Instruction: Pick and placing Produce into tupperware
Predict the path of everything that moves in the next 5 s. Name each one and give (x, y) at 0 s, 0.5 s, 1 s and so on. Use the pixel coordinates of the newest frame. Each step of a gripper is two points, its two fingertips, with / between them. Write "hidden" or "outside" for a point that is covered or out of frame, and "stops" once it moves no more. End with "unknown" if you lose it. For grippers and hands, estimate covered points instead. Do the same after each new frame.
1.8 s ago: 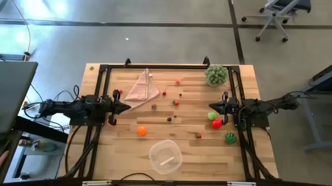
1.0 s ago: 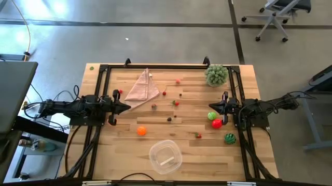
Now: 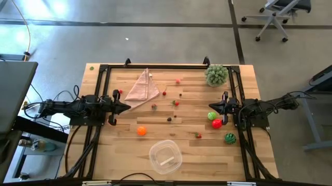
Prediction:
robot's left gripper: (131, 108)/(131, 108) (131, 108)/(131, 108) (131, 108)/(131, 108) (131, 108)/(131, 108) (129, 106)/(129, 106) (123, 100)/(123, 100) (129, 93)/(129, 93) (157, 90)/(157, 90) (155, 99)/(155, 99) (154, 101)/(154, 101) (151, 104)/(151, 104)
robot's right gripper: (209, 105)/(209, 105) (209, 105)/(209, 105) (209, 105)/(209, 105) (209, 105)/(209, 105) (210, 102)/(210, 102) (212, 100)/(212, 100) (215, 96)/(215, 96) (214, 98)/(214, 98) (216, 95)/(216, 95) (192, 110)/(192, 110) (173, 132)/(173, 132)

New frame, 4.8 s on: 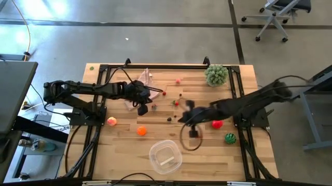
clear plastic tupperware: (165, 157) (165, 157) (165, 157) (167, 154) (170, 148) (172, 137) (171, 125) (171, 118) (173, 119) (174, 122) (175, 124)
blackberry: (169, 119) (169, 119) (169, 119) (169, 119) (169, 119) hidden hidden (159, 110) stops
small dark blueberry: (175, 116) (175, 116) (175, 116) (175, 116) (175, 116) (175, 116) hidden hidden hidden hidden (182, 109)
robot's left gripper: (152, 102)/(152, 102) (149, 111)/(149, 111) (139, 116)/(139, 116) stops
robot's right gripper: (178, 122)/(178, 122) (172, 140)/(172, 140) (172, 145)/(172, 145) (170, 142)/(170, 142) (169, 133)/(169, 133) (170, 122)/(170, 122) (171, 109)/(171, 109) (172, 106)/(172, 106) (172, 125)/(172, 125) (173, 135)/(173, 135) (172, 130)/(172, 130)

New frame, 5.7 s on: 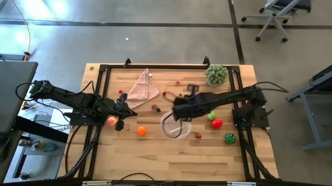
robot's right gripper: (185, 99)/(185, 99) (217, 99)/(217, 99) (222, 103)/(225, 102) (217, 102)/(222, 102) (215, 106)/(219, 106) (216, 107)/(220, 107) (214, 105)/(219, 105) (215, 106)/(218, 106) (214, 105)/(217, 105) (208, 102)/(210, 102) (182, 97)/(183, 96)

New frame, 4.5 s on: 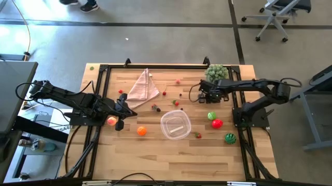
robot's right gripper: (208, 102)/(210, 102) (182, 97)/(183, 96) (174, 116)/(174, 113) (175, 125)/(175, 123) (178, 123)/(178, 120) (178, 123)/(178, 119) (181, 116)/(183, 112) (200, 124)/(202, 120) (201, 138)/(203, 134) (203, 142)/(205, 139) (203, 138)/(204, 134)

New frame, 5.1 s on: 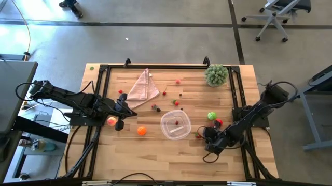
strawberry with green leaves: (198, 135) (197, 135) (197, 135) (197, 135) (197, 135) (197, 135) (197, 135) (192, 139) (183, 129) (177, 118) (176, 119)
robot's right gripper: (202, 138)/(204, 133) (200, 140)/(202, 134) (197, 140)/(200, 135) (195, 138)/(198, 134) (195, 138)/(198, 134) (196, 137)/(198, 134) (195, 136)/(197, 133) (191, 142)/(193, 138) (180, 128)/(181, 123) (175, 118)/(176, 114) (176, 122)/(177, 118)

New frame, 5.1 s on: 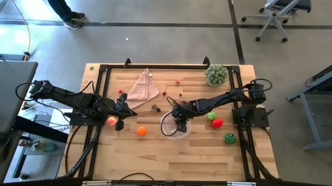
robot's right gripper: (176, 122)/(177, 118) (176, 123)/(177, 118) (176, 121)/(177, 116) (184, 115)/(186, 110) (203, 110)/(208, 105) (209, 114)/(214, 112) (210, 116)/(215, 113) (208, 117)/(214, 114) (208, 117)/(215, 113) (208, 119)/(215, 115) (207, 119)/(213, 115)

